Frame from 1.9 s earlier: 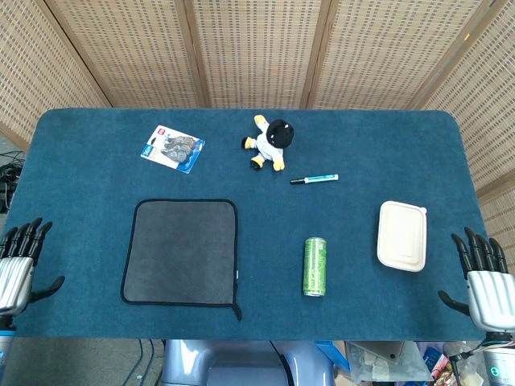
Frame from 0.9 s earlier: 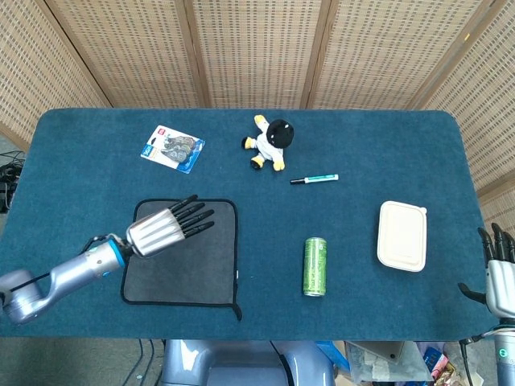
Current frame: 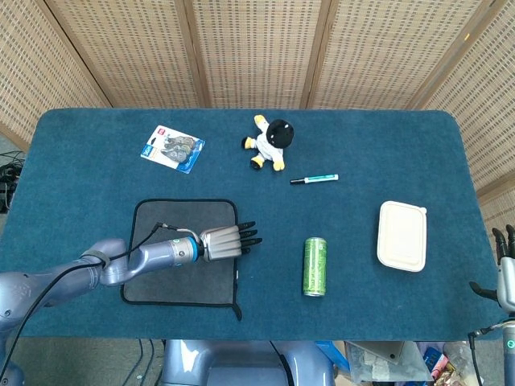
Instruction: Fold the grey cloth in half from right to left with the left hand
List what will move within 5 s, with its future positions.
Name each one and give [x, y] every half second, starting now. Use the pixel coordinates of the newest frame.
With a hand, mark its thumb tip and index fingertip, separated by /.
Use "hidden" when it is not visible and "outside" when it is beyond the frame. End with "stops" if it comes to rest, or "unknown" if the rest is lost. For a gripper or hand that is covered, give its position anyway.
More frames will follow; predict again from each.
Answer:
grey cloth with green underside: [181, 253] [181, 253] [180, 253] [180, 253] [179, 253] [171, 252] [163, 252] [158, 252] stops
left robot hand: [237, 252]/[249, 251] [238, 254]/[248, 253] [236, 253]/[243, 253] [234, 252]/[242, 252] [231, 252]/[238, 252] [201, 248]/[208, 247] [177, 252]/[184, 251] [157, 251]/[164, 250] [146, 251]/[153, 250] [143, 253]/[151, 251] [144, 254]/[155, 249]
right robot hand: [471, 283]/[494, 229] [472, 284]/[495, 230] [472, 283]/[495, 230] [470, 284]/[494, 230] [469, 285]/[492, 231] [465, 285]/[485, 232] [462, 286]/[482, 232] [460, 286]/[478, 232] stops

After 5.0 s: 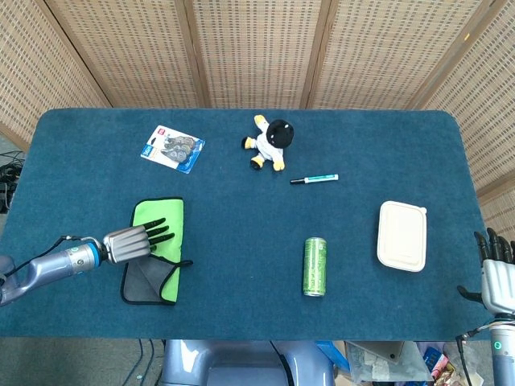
left robot hand: [144, 254]/[155, 249] [146, 260]/[171, 250] [163, 273]/[192, 262] [188, 266]/[210, 257] [184, 262]/[204, 254] [186, 263]/[202, 256] [186, 260]/[197, 255] [177, 262]/[186, 256] [158, 270]/[167, 266] [138, 285]/[152, 276] [124, 296]/[152, 275]
right robot hand: [458, 286]/[476, 232] [457, 287]/[475, 233] [457, 287]/[475, 233] [460, 288]/[478, 233] [462, 287]/[480, 233] [461, 287]/[480, 233] [460, 287]/[478, 233] [458, 288]/[475, 234] [453, 289]/[470, 235] [449, 291]/[463, 236] [446, 292]/[458, 236]

